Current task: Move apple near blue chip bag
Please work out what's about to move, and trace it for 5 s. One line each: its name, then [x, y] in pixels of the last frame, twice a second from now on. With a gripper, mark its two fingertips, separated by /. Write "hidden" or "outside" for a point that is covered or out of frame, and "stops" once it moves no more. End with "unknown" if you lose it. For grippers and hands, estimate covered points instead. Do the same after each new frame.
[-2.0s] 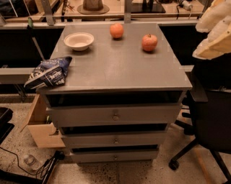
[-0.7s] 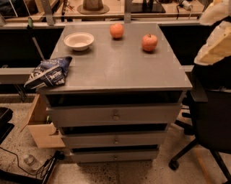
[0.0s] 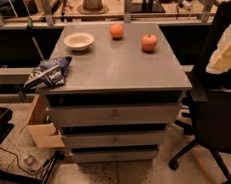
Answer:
robot gripper: [209, 70]/[219, 46] [203, 67]/[211, 48] [198, 63]/[203, 50] [192, 60]/[195, 50] [186, 56]/[190, 48] [182, 53]/[186, 47] [182, 51]/[186, 45] [168, 32]/[171, 28] [163, 24]/[166, 21] [162, 21]/[165, 19] [158, 27]/[160, 24]

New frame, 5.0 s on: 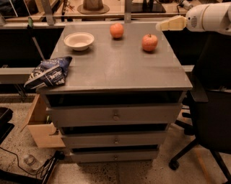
red apple: [149, 43] [149, 43] [149, 43] [149, 43] [149, 43] [149, 43] [149, 43] [148, 42] [146, 41] [143, 39] [136, 35]
robot gripper: [158, 27]/[160, 24] [153, 33]/[155, 30] [150, 40]/[153, 37] [146, 46]/[149, 41] [142, 48]/[146, 41] [139, 49]/[144, 40] [140, 49]/[144, 38] [139, 48]/[143, 38] [138, 46]/[141, 37] [136, 44]/[138, 36] [128, 41]/[131, 32]

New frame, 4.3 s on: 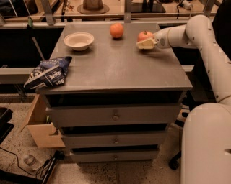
red apple: [145, 40] [139, 36] [132, 32] [123, 33] [111, 44] [100, 53] [94, 58] [91, 64] [88, 67] stops
robot gripper: [138, 45]/[140, 37] [131, 42]/[134, 33] [124, 39]/[127, 29] [115, 41]/[118, 30] [103, 52]/[106, 40] [93, 62]/[96, 49] [87, 67]/[90, 53] [85, 73]/[88, 59] [82, 77]/[85, 63] [82, 77]/[85, 63] [81, 78]/[84, 62]

